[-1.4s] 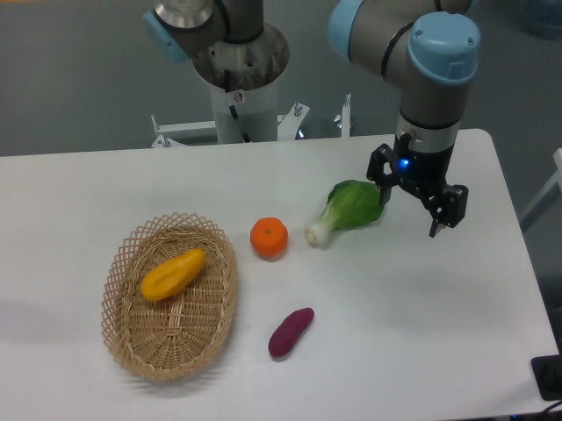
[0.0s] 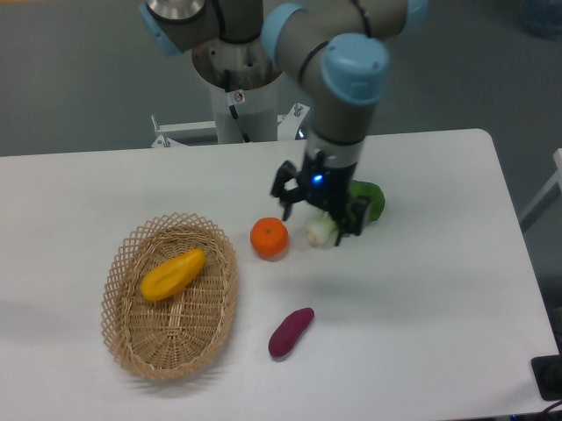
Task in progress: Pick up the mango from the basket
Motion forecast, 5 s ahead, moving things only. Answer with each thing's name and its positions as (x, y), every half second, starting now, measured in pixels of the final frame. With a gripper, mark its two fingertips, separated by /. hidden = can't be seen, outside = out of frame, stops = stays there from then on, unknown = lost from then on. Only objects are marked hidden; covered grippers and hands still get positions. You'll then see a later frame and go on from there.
yellow mango: (173, 275) (173, 275) (173, 275) (173, 275) (173, 275) (174, 277) (175, 282) (176, 290) (183, 294) (221, 303) (293, 307)
gripper: (338, 237)/(290, 215) (260, 268)/(215, 247) (204, 277)/(166, 251) (199, 277)/(164, 251) (200, 281)/(165, 255) (201, 282)/(165, 257) (203, 283)/(179, 267) (201, 283)/(181, 269) (202, 283)/(183, 271) (235, 288)/(215, 278) (318, 298)/(293, 289)

